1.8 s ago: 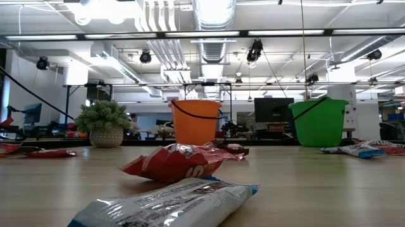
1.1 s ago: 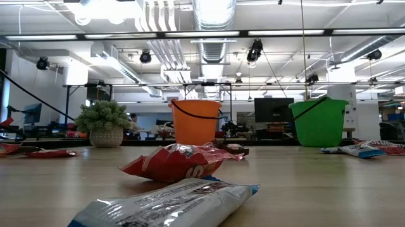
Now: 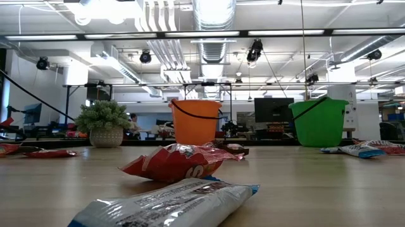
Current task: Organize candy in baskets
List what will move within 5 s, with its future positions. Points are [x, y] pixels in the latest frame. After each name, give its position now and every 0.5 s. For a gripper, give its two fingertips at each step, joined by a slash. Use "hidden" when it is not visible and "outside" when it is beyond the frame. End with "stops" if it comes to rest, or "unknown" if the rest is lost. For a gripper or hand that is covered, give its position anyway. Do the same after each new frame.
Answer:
robot's left gripper: outside outside outside outside outside outside outside [143, 0]/outside stops
robot's right gripper: outside outside outside outside [340, 16]/[363, 24] [314, 57]/[336, 58] [330, 91]/[354, 90] [338, 115]/[367, 117] [347, 131]/[377, 133] [349, 143]/[380, 146] [350, 151]/[379, 154]

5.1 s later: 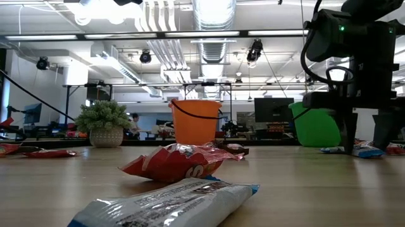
blue and white candy bar: [363, 151] [357, 135] [351, 119] [338, 100] [312, 76] [315, 67] [320, 62] [314, 58] [311, 55] [310, 53] [304, 53]
robot's left gripper: [140, 2]/outside [140, 2]/outside [135, 6]/outside [135, 6]/outside [135, 6]/outside [139, 15]/[136, 8] [147, 23]/[147, 19] [147, 29]/[150, 29] [149, 32]/[153, 31] [147, 35]/[152, 35] [144, 40]/[149, 41]
robot's right gripper: [351, 152]/[377, 154] [360, 152]/[361, 152] [339, 134]/[340, 134] [336, 101]/[336, 101] [306, 77]/[306, 77] [315, 68]/[315, 68] [318, 66]/[319, 66] [313, 56]/[313, 56] [309, 58]/[309, 58] [307, 56]/[307, 56] [304, 54]/[304, 54]

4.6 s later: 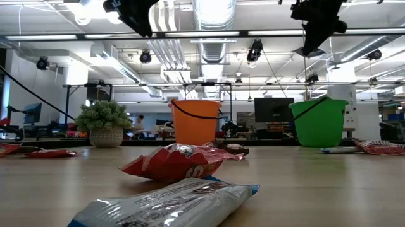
blue and white candy bar: [309, 52] [303, 54] [297, 55] [274, 61] [247, 63] [221, 65] [204, 66] [196, 75] hidden hidden hidden
robot's left gripper: [146, 36]/[151, 36] [144, 40]/[149, 42] [139, 48]/[144, 49] [146, 58]/[151, 60] [146, 54]/[150, 55] [145, 52]/[149, 52] [142, 51]/[145, 52] [142, 50]/[146, 51] [145, 50]/[148, 50] [146, 52]/[149, 50] [150, 48]/[151, 44]
robot's right gripper: [307, 55]/[307, 55] [302, 55]/[303, 55] [294, 58]/[294, 58] [271, 63]/[272, 63] [242, 69]/[243, 69] [219, 67]/[220, 67] [202, 68]/[202, 68] [194, 70]/[196, 72] [198, 71]/[203, 77] [213, 67]/[217, 73] [215, 49]/[218, 58]

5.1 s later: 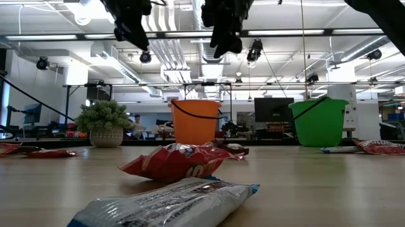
robot's left gripper: [146, 50]/[148, 46] [136, 52]/[135, 48] [123, 48]/[120, 41] [76, 72]/[72, 64] [51, 97]/[49, 84] [60, 118]/[53, 108] [49, 134]/[40, 126] [59, 136]/[52, 130] [59, 145]/[50, 138] [54, 157]/[46, 154] [51, 161]/[46, 160]
robot's right gripper: [214, 47]/[217, 57] [216, 44]/[220, 55] [213, 48]/[221, 57] [215, 47]/[221, 55] [221, 49]/[227, 56] [228, 49]/[233, 56] [241, 24]/[246, 34] outside stops

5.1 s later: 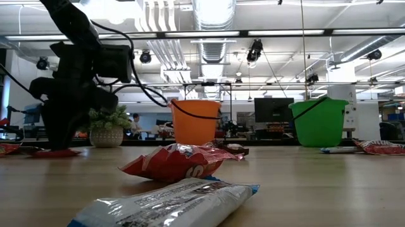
red candy packet: [56, 153] [68, 152] [61, 152] [60, 137] [98, 90] [122, 65] [145, 39] [162, 22] [167, 18] [174, 11] [177, 7]
robot's left gripper: [55, 162]/[51, 160] [62, 166]/[59, 165] [54, 158]/[54, 158] [60, 137]/[60, 137] [100, 90]/[100, 90] [142, 40]/[142, 40] [161, 27]/[161, 27] [163, 24]/[163, 24] [170, 19]/[170, 19] [178, 10]/[178, 10] [181, 6]/[181, 6]
robot's right gripper: outside outside outside outside outside outside outside/[236, 1] outside/[223, 3] outside outside/[194, 4] outside/[190, 7]

